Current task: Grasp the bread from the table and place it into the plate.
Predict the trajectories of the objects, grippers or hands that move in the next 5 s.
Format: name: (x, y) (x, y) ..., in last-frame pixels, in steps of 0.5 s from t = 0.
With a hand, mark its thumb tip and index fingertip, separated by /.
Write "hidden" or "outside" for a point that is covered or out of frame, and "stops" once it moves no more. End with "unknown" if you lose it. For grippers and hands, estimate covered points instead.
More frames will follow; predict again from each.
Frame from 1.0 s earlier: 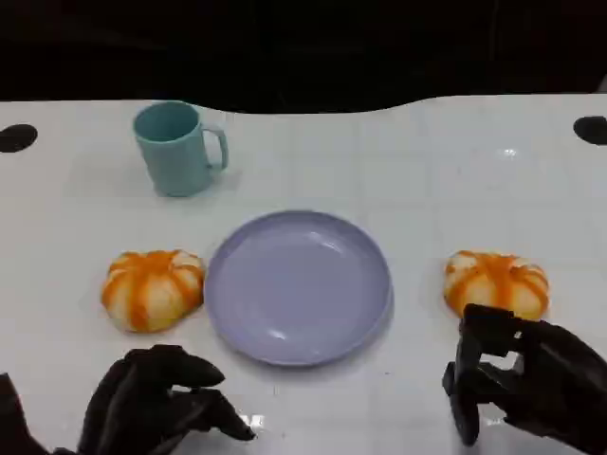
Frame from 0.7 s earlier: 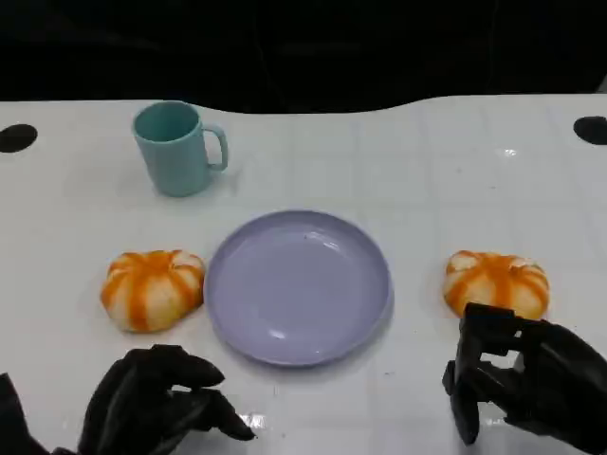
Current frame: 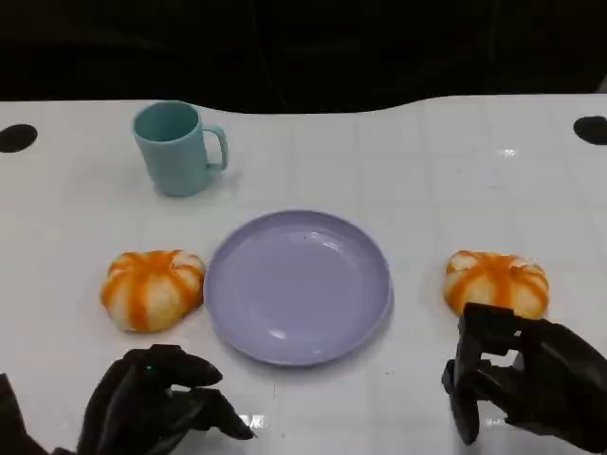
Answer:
orange-striped bread roll: (496, 292) (496, 292) (496, 292) (496, 292) (496, 292) (496, 293) (494, 291) (488, 285) (480, 270) (473, 253) (443, 228)
right robot hand: (445, 379)/(469, 443) (449, 336)/(459, 385) (472, 350)/(431, 266) (481, 349)/(430, 260) (490, 348)/(429, 254) (508, 344)/(439, 256) (514, 338)/(445, 257) (505, 326)/(444, 254) (490, 307)/(443, 243) (481, 290)/(447, 235) (454, 271)/(414, 211)

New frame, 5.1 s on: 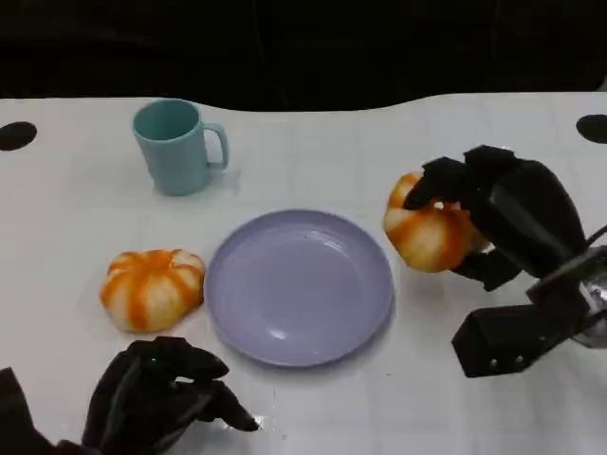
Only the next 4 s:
orange-striped bread roll: (435, 223) (363, 238) (325, 262) (309, 280) (295, 294) (281, 309) stops
right robot hand: (448, 266)/(406, 206) (382, 279)/(334, 226) (345, 299)/(295, 251) (341, 305)/(292, 249) (347, 301)/(299, 230) (354, 297)/(306, 212) (392, 313)/(358, 259) (439, 333)/(422, 322) (453, 363)/(462, 407)

